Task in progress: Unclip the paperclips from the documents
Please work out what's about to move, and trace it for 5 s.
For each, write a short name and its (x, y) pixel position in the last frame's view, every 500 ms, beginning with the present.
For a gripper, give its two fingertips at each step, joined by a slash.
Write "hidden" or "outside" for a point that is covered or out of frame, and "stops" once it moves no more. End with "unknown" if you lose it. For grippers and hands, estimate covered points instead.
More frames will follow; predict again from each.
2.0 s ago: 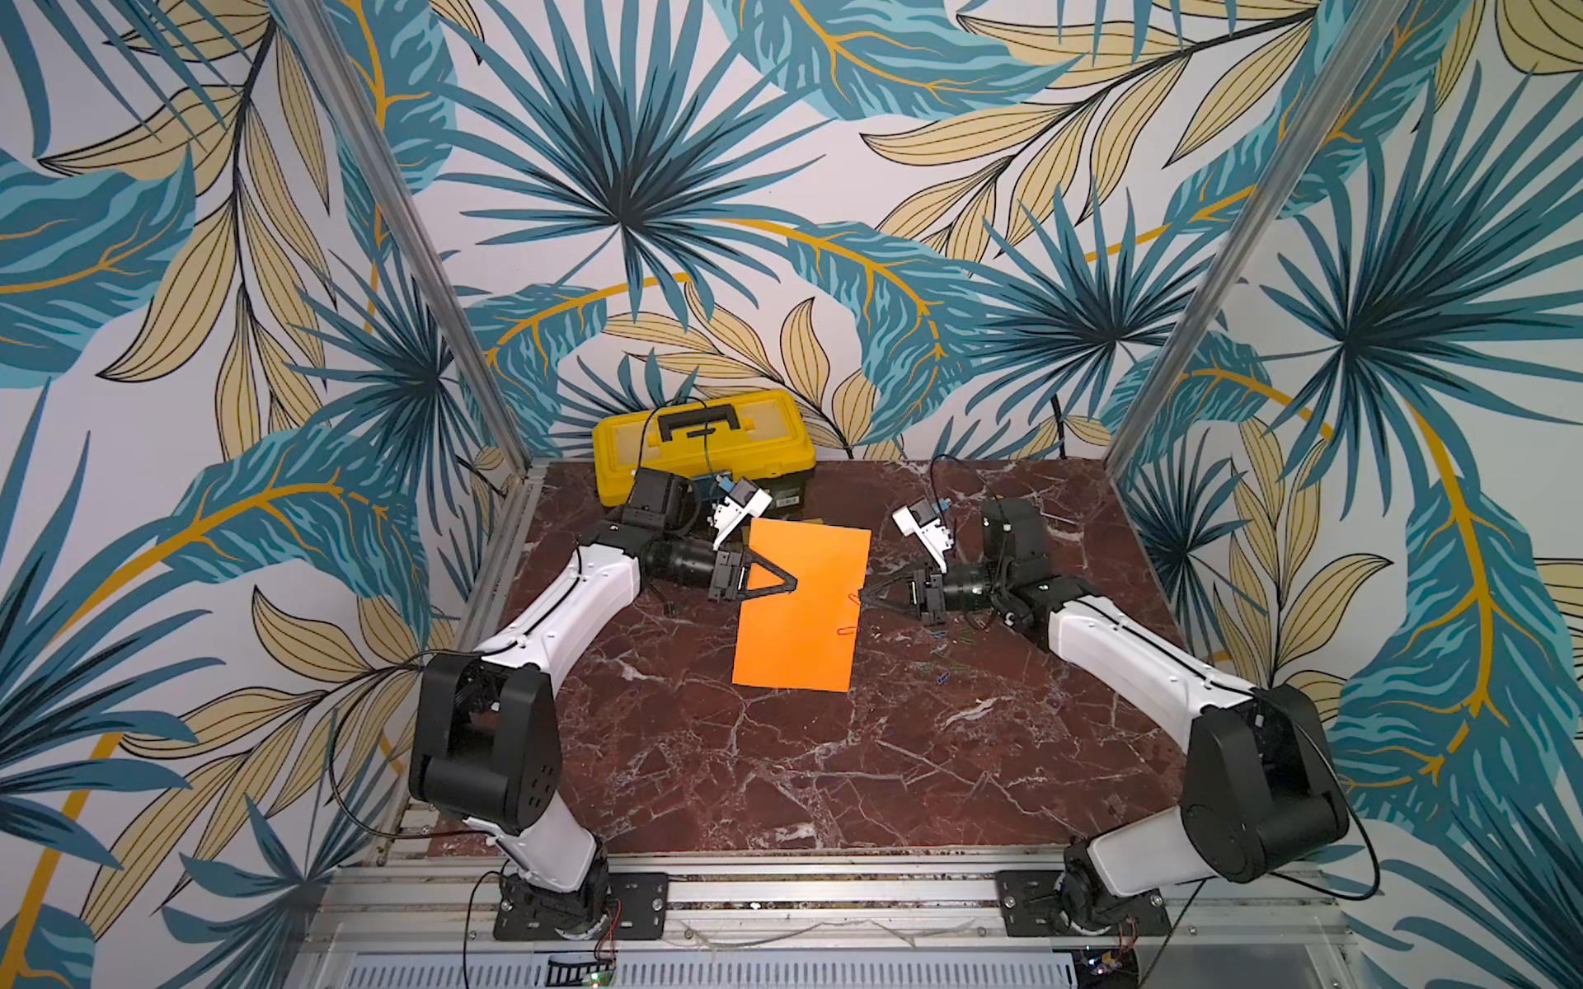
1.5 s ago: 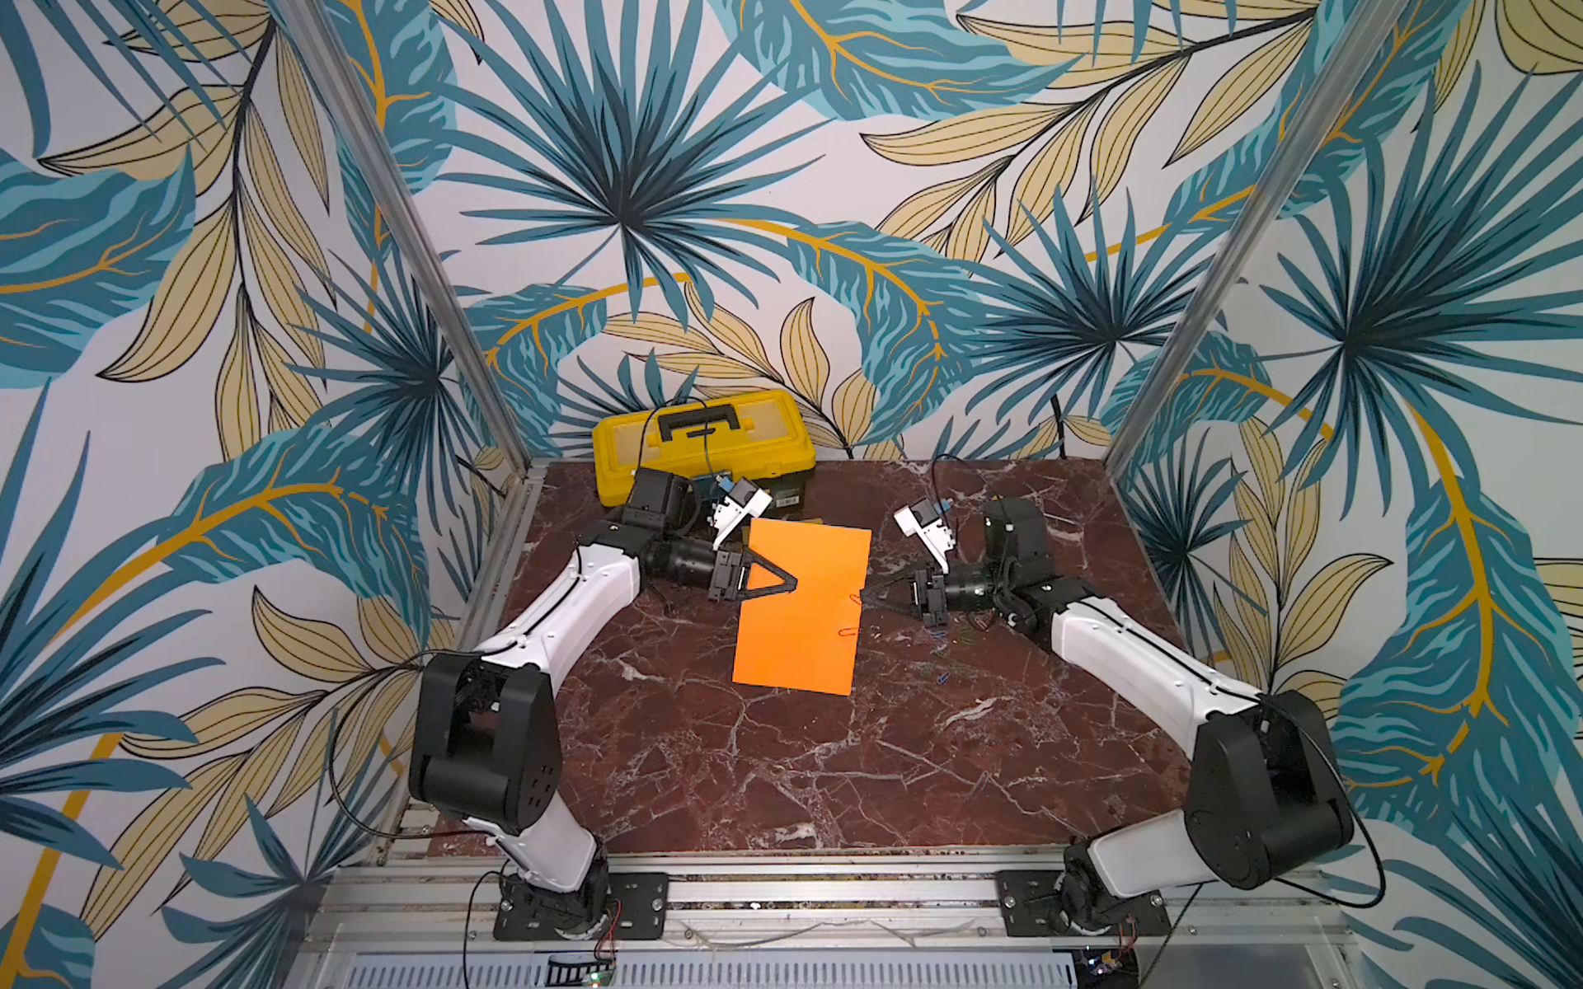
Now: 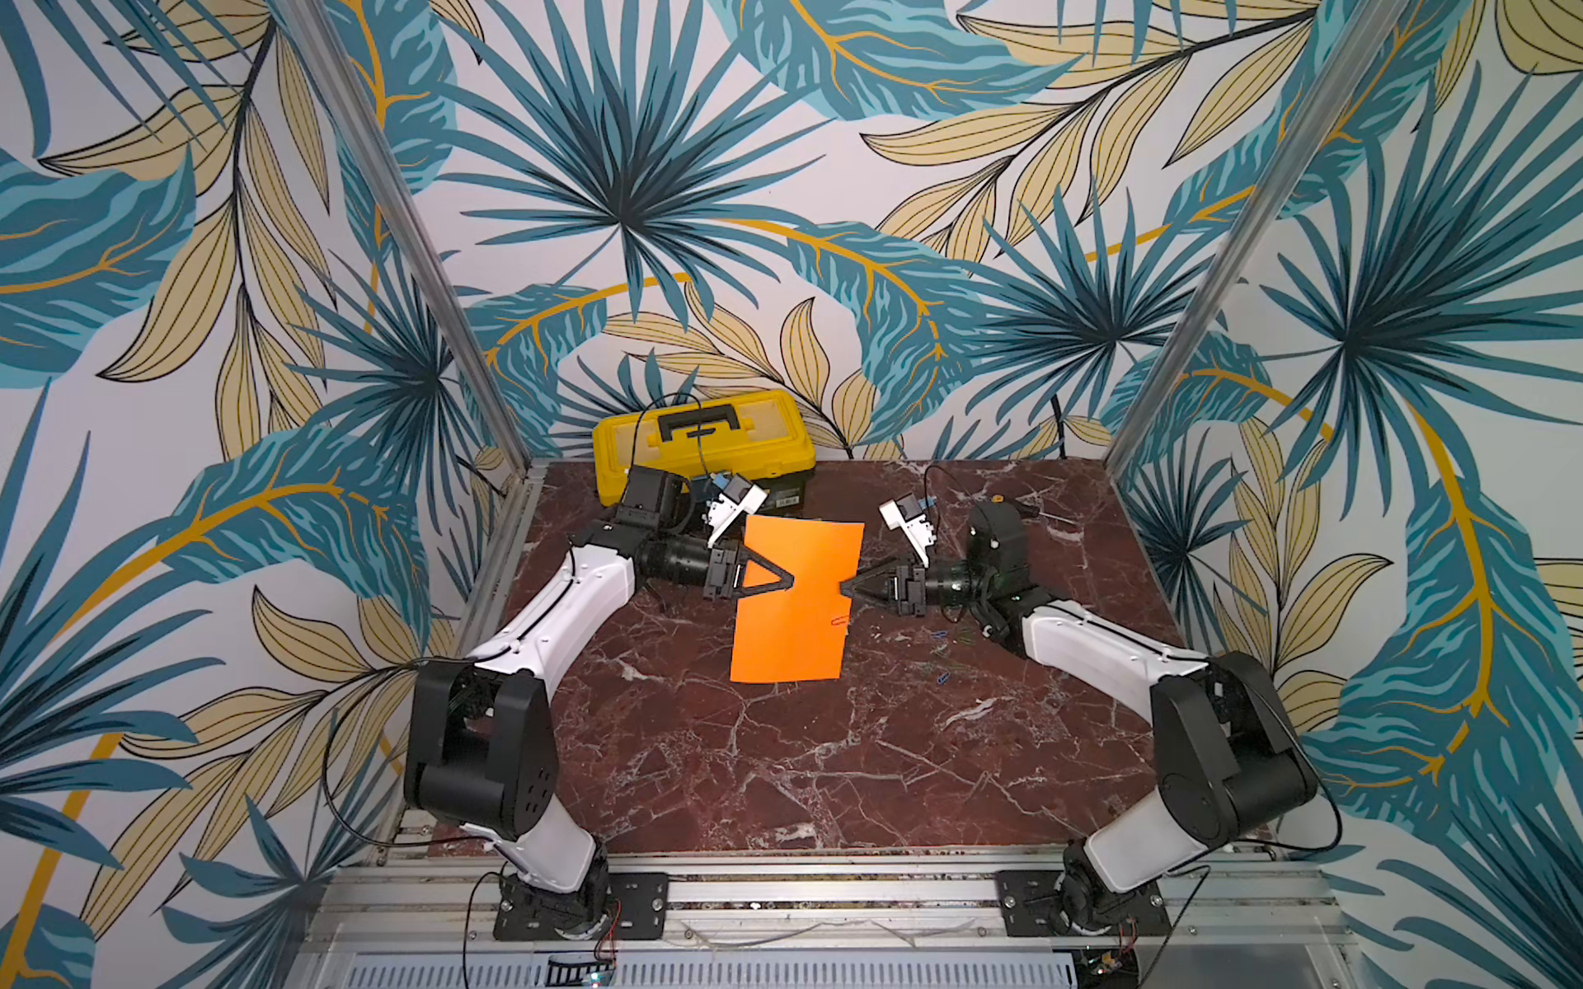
blue paperclip: (846, 591) (848, 595) (850, 600) (852, 601) (853, 601) (853, 601) (858, 603) (863, 611) (886, 613) (907, 645) (918, 654)
robot's right gripper: (843, 588)/(844, 582) (849, 593)/(849, 591) (850, 601)/(850, 600) (852, 602)/(852, 602) (852, 602)/(852, 602) (854, 601)/(854, 601) (854, 606)/(854, 605) (858, 612)/(858, 611) (883, 612)/(883, 612) (909, 648)/(909, 648) (917, 650)/(919, 651)

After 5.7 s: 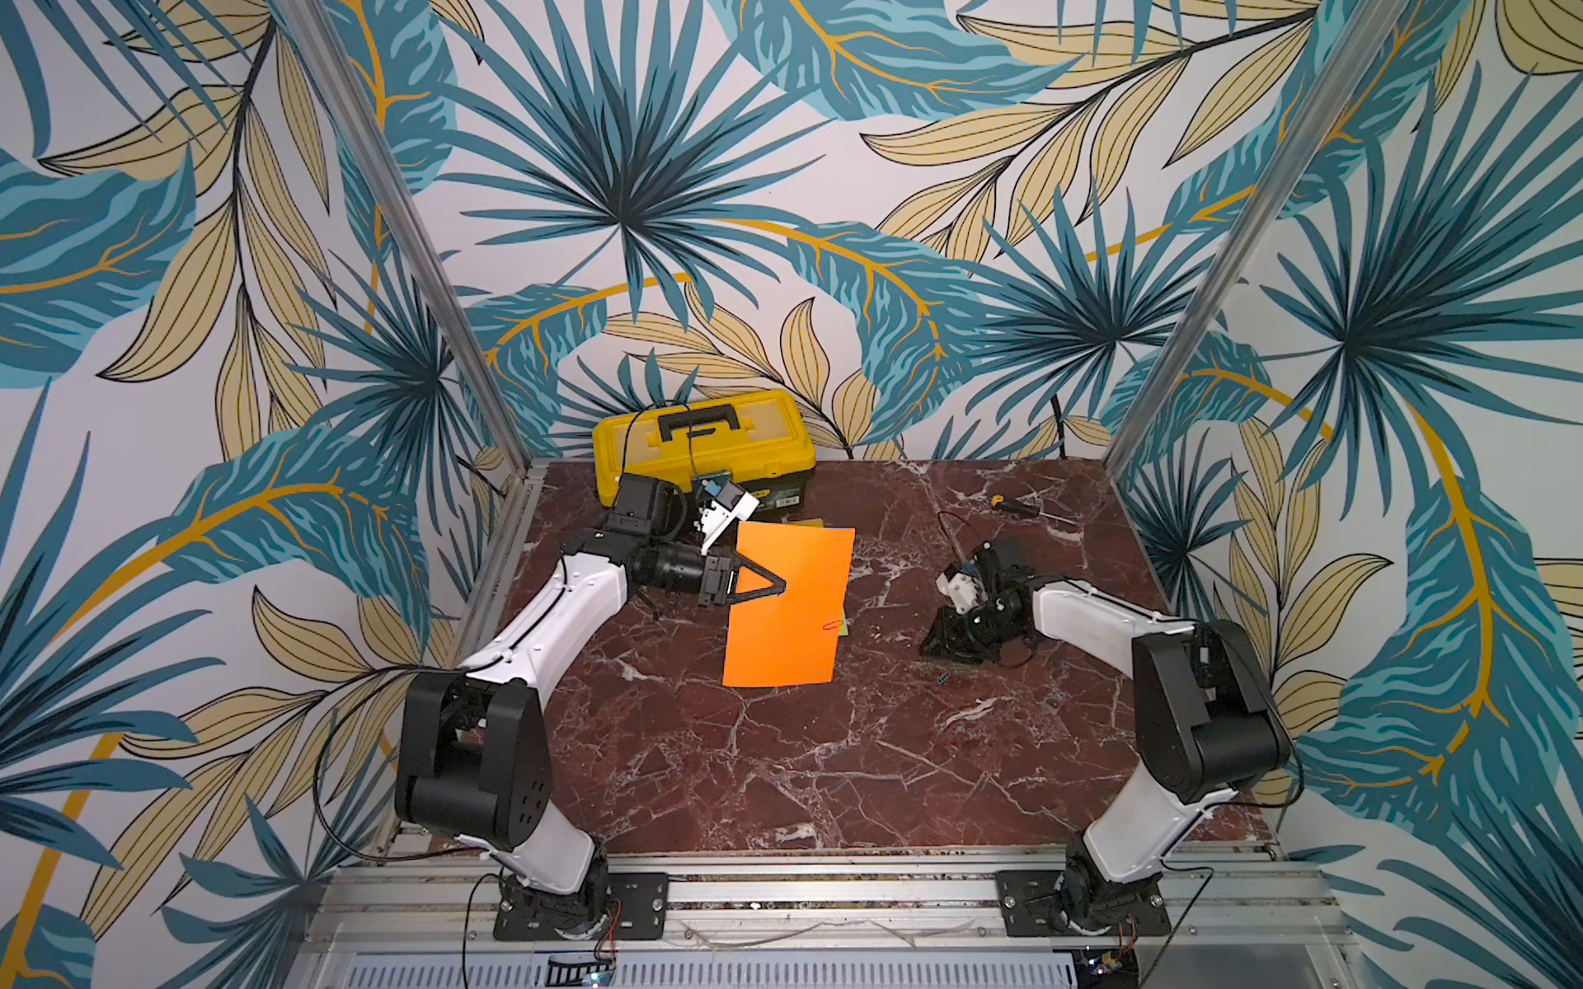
orange paper sheet: (787, 603) (794, 606) (811, 603) (816, 608) (821, 599) (823, 587) (821, 578) (817, 575) (808, 568) stops
dark paperclip: (829, 626) (836, 628) (853, 630) (858, 638) (861, 629) (862, 619) (861, 613) (859, 609) (850, 601) stops
robot's right gripper: (921, 652)/(931, 654) (879, 601)/(888, 591) (852, 600)/(856, 589) (848, 585)/(848, 584) (850, 578)/(850, 578) (857, 562)/(857, 562) (859, 557)/(859, 557) (858, 564)/(858, 559) (850, 589)/(849, 584) (851, 598)/(850, 596) (851, 602)/(851, 602)

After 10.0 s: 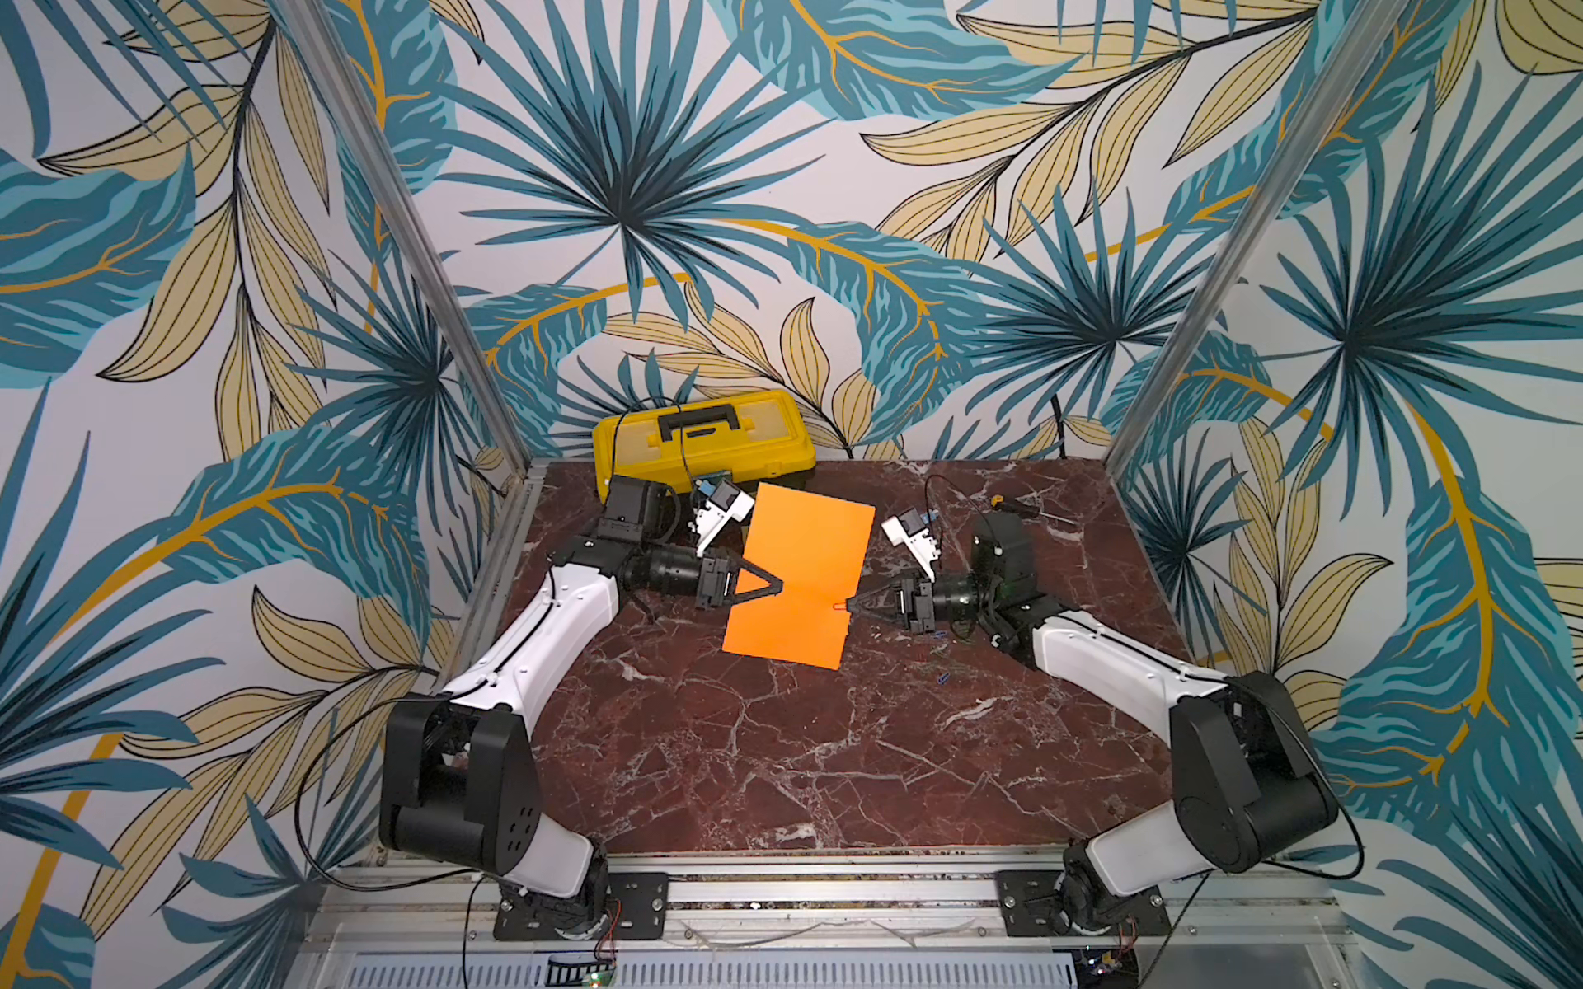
orange paper sheet: (796, 576) (796, 576) (791, 573) (785, 569) (784, 569) (784, 572) (784, 584) (786, 584) (783, 583) (778, 602) (775, 616)
dark paperclip: (841, 606) (843, 606) (854, 605) (864, 604) (883, 603) (916, 622) (944, 648) (954, 659) stops
robot's left gripper: (779, 584)/(779, 584) (779, 584)/(779, 584) (779, 584)/(779, 584) (773, 581)/(773, 581) (773, 580)/(773, 580) (774, 589)/(774, 589) (778, 598)/(778, 598) (781, 596)/(781, 596) (778, 589)/(778, 589) (772, 607)/(772, 607) (742, 623)/(759, 618)
robot's right gripper: (850, 605)/(850, 605) (852, 606)/(852, 606) (852, 606)/(852, 606) (861, 605)/(861, 604) (872, 607)/(872, 607) (928, 626)/(928, 626) (951, 650)/(951, 650) (952, 653)/(961, 659) (951, 631)/(969, 641) stops

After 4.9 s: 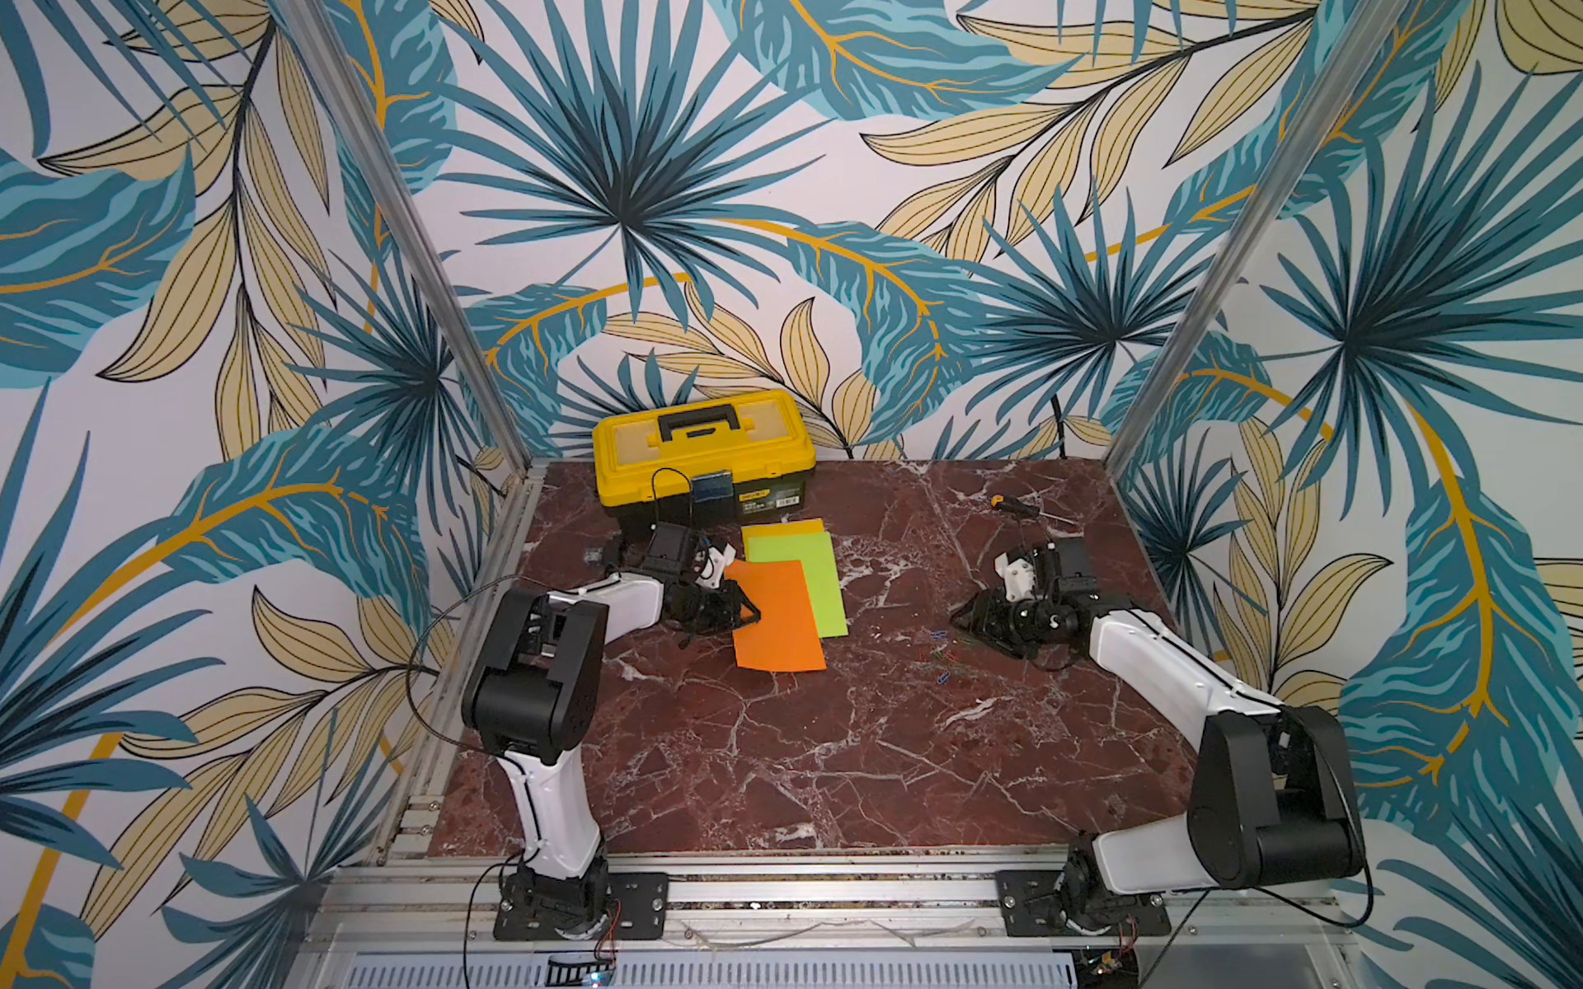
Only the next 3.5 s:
robot's left gripper: (750, 619)/(760, 616) (711, 622)/(745, 615) (679, 596)/(731, 595) (641, 576)/(696, 575) (595, 580)/(653, 576) (585, 593)/(641, 588) stops
robot's right gripper: (951, 621)/(972, 631) (950, 618)/(972, 629) (951, 602)/(993, 610) (973, 583)/(1030, 582) (986, 599)/(1045, 597) (994, 598)/(1054, 598) (1004, 589)/(1065, 593) (1008, 589)/(1069, 594)

